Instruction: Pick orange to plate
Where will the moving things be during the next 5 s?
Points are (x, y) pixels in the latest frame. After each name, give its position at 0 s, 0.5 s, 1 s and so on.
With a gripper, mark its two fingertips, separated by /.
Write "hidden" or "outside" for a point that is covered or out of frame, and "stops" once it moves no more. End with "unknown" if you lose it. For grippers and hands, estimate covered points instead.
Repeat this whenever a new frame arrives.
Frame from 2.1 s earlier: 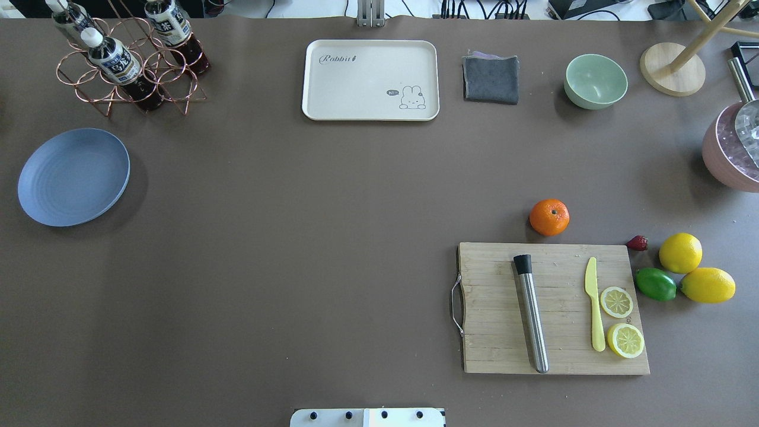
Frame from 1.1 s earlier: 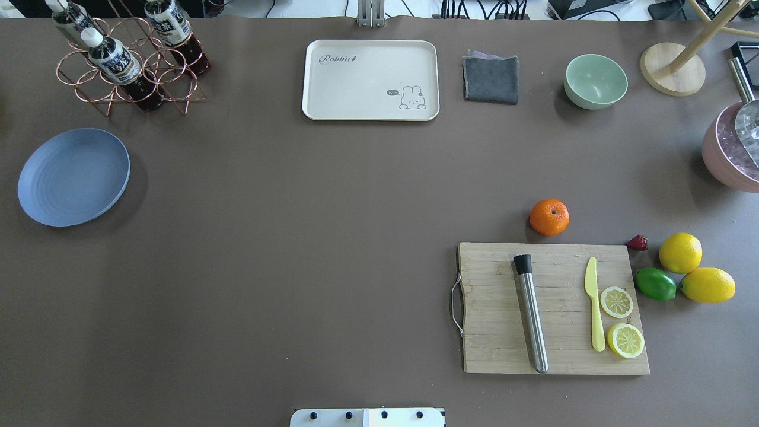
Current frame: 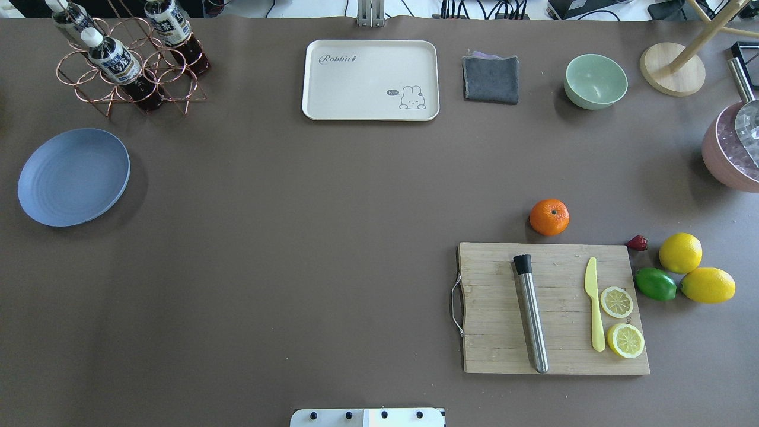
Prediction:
blue plate: (74, 177) (74, 177) (74, 177) (74, 177) (74, 177) (75, 178) (100, 162) (176, 157) (293, 185) (356, 219) (373, 233)
robot's left gripper: outside outside outside/(25, 177) (6, 177)/(35, 179) (15, 175)/(37, 176) (23, 176)/(31, 177) (38, 166)/(39, 166) (115, 160)/(116, 159) (240, 197)/(241, 197) (307, 236)/(308, 236) (323, 253)/(325, 252)
robot's right gripper: outside outside outside outside outside outside outside (721, 188)/(752, 177) (626, 186)/(664, 179) (566, 199)/(605, 192) (540, 212)/(581, 204)

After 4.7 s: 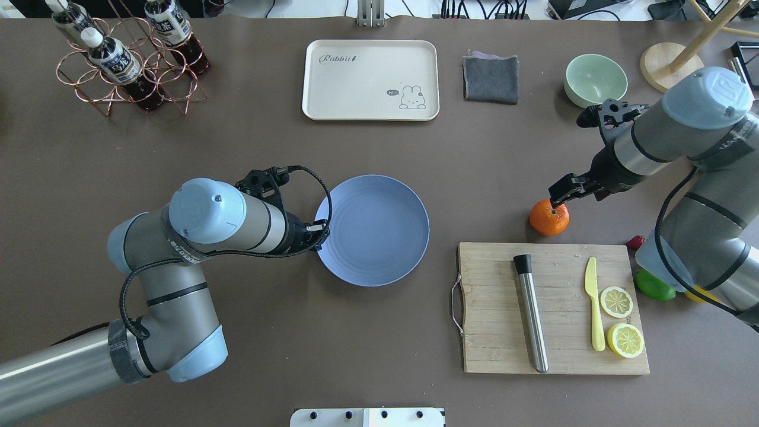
orange: (549, 217) (549, 217) (549, 217) (547, 217) (499, 199) (414, 217) (384, 235) (382, 240) (380, 240) stops
robot's left gripper: (316, 244)/(317, 244) (324, 254)/(325, 254) (319, 256)/(328, 253) (310, 256)/(334, 248) (259, 225)/(283, 216) (167, 200)/(192, 195) (141, 198)/(166, 193) (140, 198)/(166, 193) (140, 199)/(166, 195) (133, 193)/(160, 189) (47, 163)/(76, 162)
robot's right gripper: (553, 204)/(593, 196) (538, 215)/(578, 206) (530, 219)/(569, 209) (527, 219)/(560, 211) (480, 196)/(514, 191) (385, 218)/(421, 217) (362, 237)/(398, 235) (362, 240)/(398, 238) (357, 240)/(400, 237) (371, 213)/(417, 213) (511, 153)/(555, 152)

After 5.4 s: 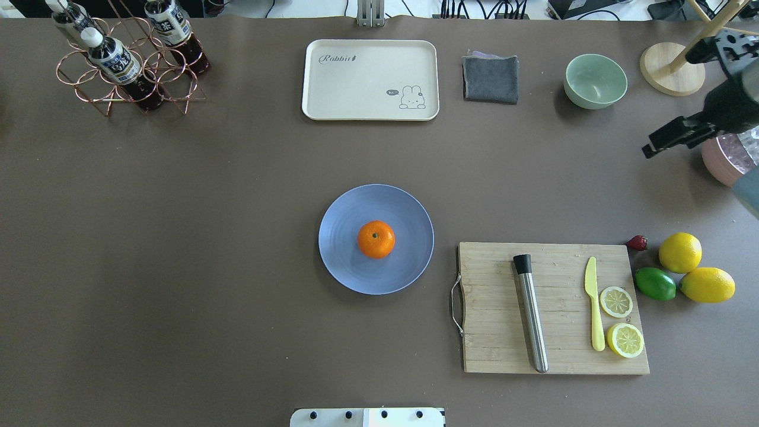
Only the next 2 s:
robot's right gripper: (642, 153)/(681, 144) outside outside outside outside

